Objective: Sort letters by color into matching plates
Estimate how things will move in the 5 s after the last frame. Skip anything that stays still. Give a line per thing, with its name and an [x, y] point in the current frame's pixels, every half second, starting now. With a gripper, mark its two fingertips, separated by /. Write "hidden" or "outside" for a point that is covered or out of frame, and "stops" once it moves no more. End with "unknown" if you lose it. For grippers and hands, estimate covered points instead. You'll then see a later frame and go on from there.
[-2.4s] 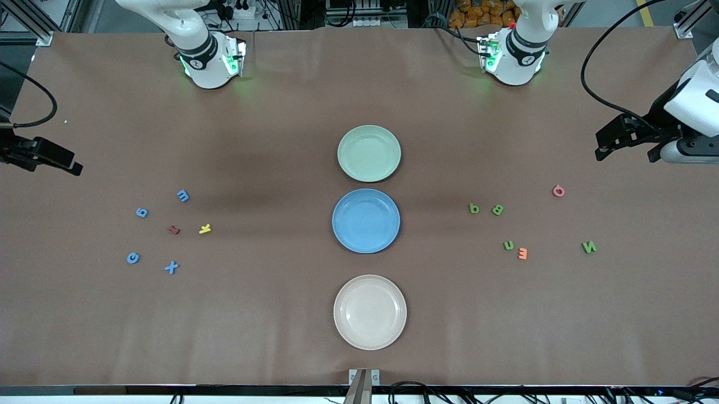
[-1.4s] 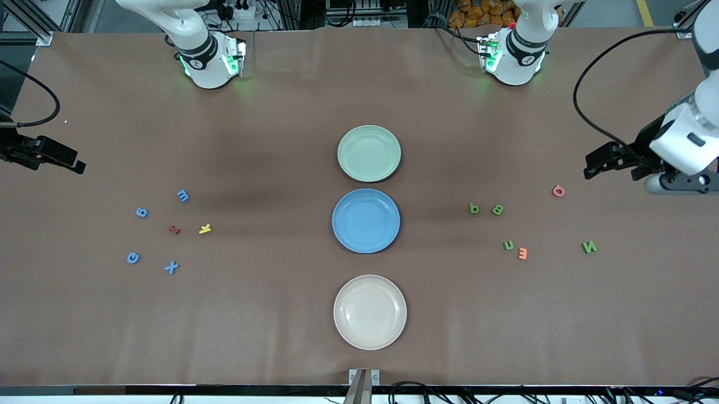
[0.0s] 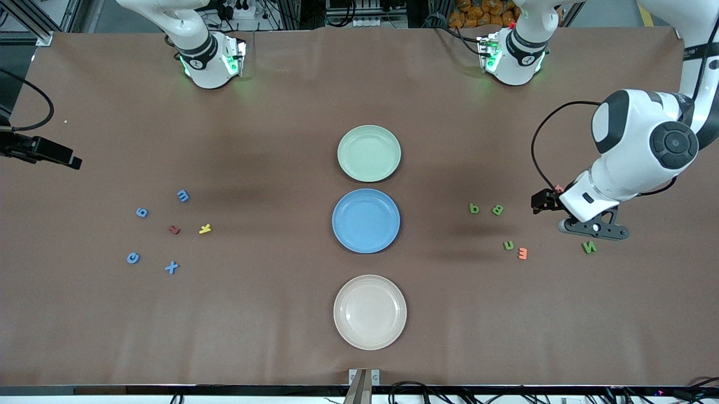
green letter N: [589, 247] [589, 247] [589, 247] [589, 247] [589, 247] [589, 247] [589, 247] [589, 248] [590, 250] [593, 255] [589, 262]
robot's left gripper: [536, 212]/[572, 217] [556, 227]/[591, 233] [575, 233]/[608, 248] [585, 232]/[611, 255] [582, 229]/[602, 255] [586, 233]/[604, 260] [584, 235]/[600, 260] [584, 237]/[599, 260] [587, 244]/[596, 257] [593, 250]/[600, 260] [584, 260]/[592, 269]
robot's right gripper: [40, 160]/[79, 165] [41, 174]/[78, 181] [74, 188]/[108, 191] [73, 198]/[108, 195] [115, 211]/[148, 203] [142, 212]/[173, 203] [154, 206]/[183, 196] [158, 205]/[185, 192] [155, 203]/[181, 188] [162, 202]/[187, 187] [166, 203]/[191, 189]

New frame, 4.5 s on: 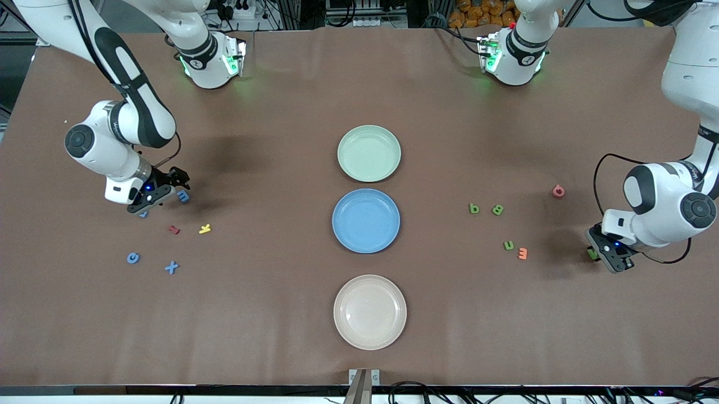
green letter N: [593, 255] [590, 262] [573, 264] [563, 265] hidden hidden hidden hidden hidden hidden hidden
robot's left gripper: [592, 249]/[599, 259] [585, 259]/[593, 269] [567, 265]/[577, 274] [542, 256]/[552, 265] [500, 236]/[511, 243] [466, 204]/[477, 207] [426, 176]/[438, 178] [400, 159]/[411, 159] [374, 159]/[385, 157] [360, 162]/[374, 157] [355, 168]/[382, 157]
robot's right gripper: [162, 202]/[187, 187] [166, 203]/[190, 189] [169, 202]/[189, 190] [172, 201]/[189, 192] [176, 201]/[184, 196] [176, 201]/[184, 197] [174, 203]/[182, 199] [176, 207]/[184, 205] [209, 215]/[218, 214] [257, 219]/[266, 221] [277, 218]/[286, 220]

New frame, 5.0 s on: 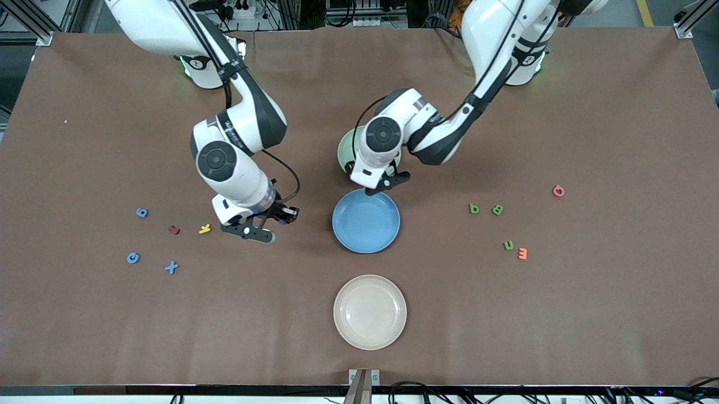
robot's left gripper: [356, 170]/[383, 159] [404, 208]/[433, 196] [451, 227]/[482, 219] [466, 218]/[496, 215] [460, 213]/[489, 211] [460, 211]/[488, 210] [463, 211]/[484, 211] [470, 212]/[478, 212] [452, 209]/[460, 209] [407, 190]/[415, 190] [375, 167]/[383, 166]
robot's right gripper: [280, 218]/[289, 220] [322, 217]/[330, 219] [353, 207]/[363, 210] [332, 215]/[359, 218] [262, 239]/[293, 245] [189, 253]/[218, 268] [151, 252]/[173, 274] [153, 253]/[172, 274] [158, 252]/[175, 273] [164, 256]/[176, 271] [166, 262]/[173, 270]

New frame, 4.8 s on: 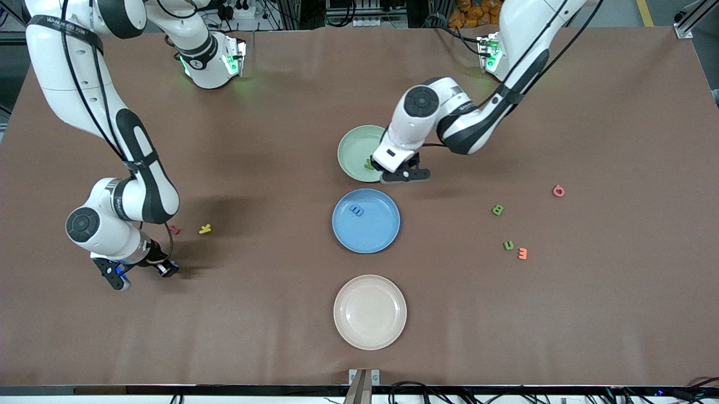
blue letter X: [172, 267] [172, 267] [177, 267] [203, 266] hidden hidden hidden hidden [347, 218] stops
robot's left gripper: [384, 173]/[393, 173] [360, 159]/[368, 158] [356, 168]/[375, 164] [385, 192]/[413, 186] [454, 219]/[485, 217] [485, 233]/[515, 233] [471, 216]/[498, 221] [483, 208]/[507, 216] [483, 205]/[505, 215] [484, 202]/[504, 212] [493, 205]/[511, 214]
robot's right gripper: [165, 259]/[174, 270] [167, 263]/[173, 269] [170, 264]/[176, 269] [193, 267]/[201, 270] [263, 251]/[272, 252] [308, 228]/[317, 227] [339, 215]/[348, 213] [348, 211]/[362, 208] [327, 219]/[358, 215] [235, 249]/[268, 250] [147, 258]/[178, 266]

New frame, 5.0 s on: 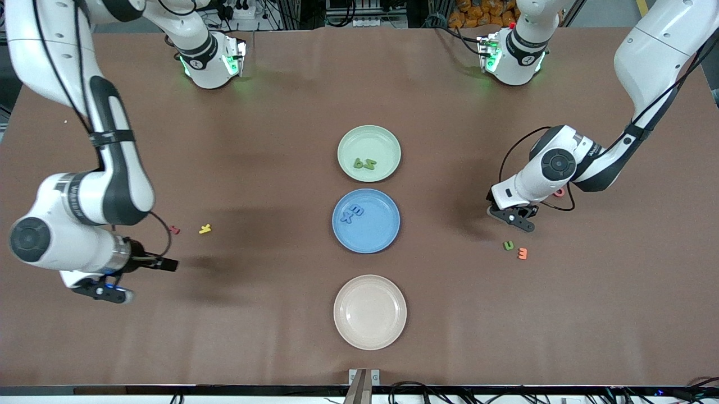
robot's left gripper: [493, 206]/[511, 214] [494, 207]/[508, 214] [489, 209]/[497, 213] [447, 201]/[455, 203] [406, 183]/[415, 183] [382, 162]/[390, 162] [362, 153]/[370, 152] [352, 159]/[376, 156] [388, 200]/[417, 199] [436, 229]/[466, 226] [474, 244]/[503, 237]
robot's right gripper: [143, 258]/[174, 265] [104, 247]/[132, 257] [105, 241]/[129, 256] [114, 247]/[135, 262] [118, 250]/[138, 265] [124, 254]/[138, 264] [126, 257]/[134, 263] [129, 259]/[138, 263] [157, 270]/[167, 273] [226, 267]/[238, 267] [289, 250]/[301, 247]

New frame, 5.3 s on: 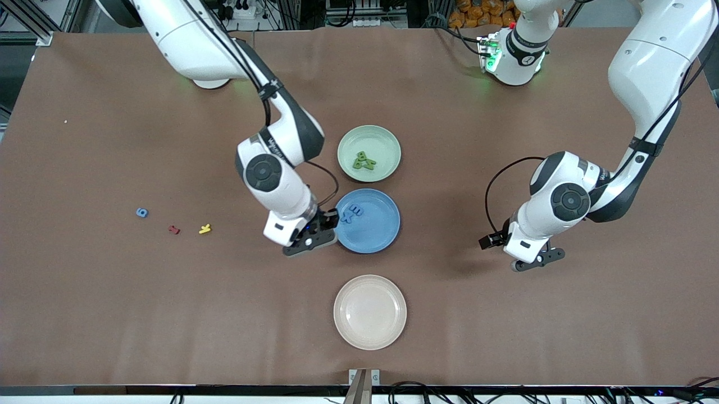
robot's left gripper: [486, 246]/[514, 237] [493, 246]/[521, 235] [494, 249]/[519, 239] [497, 251]/[520, 241] [496, 250]/[515, 242] [502, 250]/[509, 247] [491, 249]/[499, 246] [457, 242]/[465, 239] [422, 224]/[430, 222] [398, 204]/[406, 202] [380, 184]/[388, 182]
robot's right gripper: [319, 236]/[330, 232] [348, 220]/[359, 215] [346, 222]/[370, 212] [306, 243]/[337, 233] [213, 255]/[245, 248] [143, 246]/[175, 245] [104, 228]/[135, 230] [108, 217]/[136, 224] [118, 211]/[144, 219] [122, 209]/[147, 217] [128, 211]/[147, 218]

